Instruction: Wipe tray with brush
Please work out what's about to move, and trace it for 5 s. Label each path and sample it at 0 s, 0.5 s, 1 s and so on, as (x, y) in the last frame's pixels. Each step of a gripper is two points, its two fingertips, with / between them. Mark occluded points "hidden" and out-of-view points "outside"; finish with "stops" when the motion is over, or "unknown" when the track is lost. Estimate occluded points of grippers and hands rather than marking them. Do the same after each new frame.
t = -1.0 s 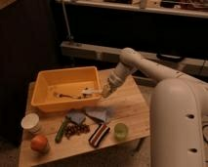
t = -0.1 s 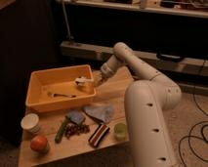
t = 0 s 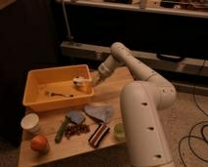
white dish brush: (82, 81) (75, 79) (71, 89) (66, 88) (61, 87) (57, 86) (66, 86) (72, 82) (65, 77) (69, 73) (67, 76)
orange plastic tray: (58, 87) (54, 86) stops
robot's right gripper: (92, 85)/(93, 85) (87, 87)/(88, 87) (84, 93)/(85, 92) (87, 92)/(88, 91) (79, 87)/(80, 87) (68, 86)/(69, 85) (79, 86)/(79, 86) (83, 83)/(84, 83) (76, 78)/(77, 78) (78, 78)/(79, 78) (76, 82)/(77, 82)

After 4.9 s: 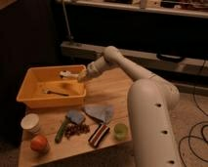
white dish brush: (69, 75) (63, 82) (67, 83) (72, 80) (70, 76) (64, 77) (68, 81) (71, 86) (72, 79) (66, 78) (60, 85)
robot's right gripper: (77, 80)/(78, 80) (73, 85)/(74, 86) (75, 89)/(76, 90) (84, 87)/(84, 87) (77, 83)/(78, 83) (71, 84)/(72, 84) (72, 92)/(72, 92) (82, 92)/(83, 92) (83, 85)/(83, 86) (74, 84)/(75, 84) (69, 89)/(70, 89)

